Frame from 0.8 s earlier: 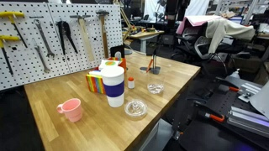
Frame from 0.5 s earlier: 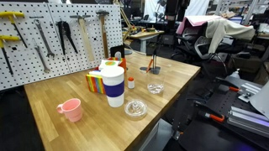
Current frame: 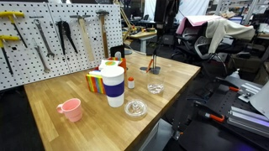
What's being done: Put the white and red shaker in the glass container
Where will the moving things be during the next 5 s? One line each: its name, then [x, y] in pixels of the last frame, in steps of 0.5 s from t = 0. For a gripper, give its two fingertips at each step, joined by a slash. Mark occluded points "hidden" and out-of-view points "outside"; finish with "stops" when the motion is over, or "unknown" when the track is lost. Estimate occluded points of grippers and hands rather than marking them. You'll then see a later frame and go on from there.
white and red shaker: [131, 83] [131, 83] [131, 83] [131, 83] [131, 83] [131, 83] [131, 83] [131, 83] [132, 83] [131, 82] [139, 72]
gripper: [168, 27]/[160, 34] [165, 26]/[157, 33] [148, 39]/[141, 48] [141, 45]/[134, 54] [142, 50]/[134, 58] [140, 64]/[131, 72] [136, 71]/[127, 79] [137, 76]/[129, 84] [134, 80]/[129, 85] [132, 81]/[129, 84] [130, 65]/[127, 68]

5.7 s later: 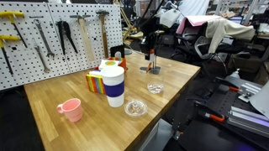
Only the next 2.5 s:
white and red shaker: [151, 56] [154, 63] [156, 70] [155, 83] stops
gripper: [150, 55]/[147, 59] [159, 62]/[156, 66] [155, 69]/[153, 73] [154, 68]/[150, 75] [151, 59]/[145, 69] [150, 45]/[142, 53]

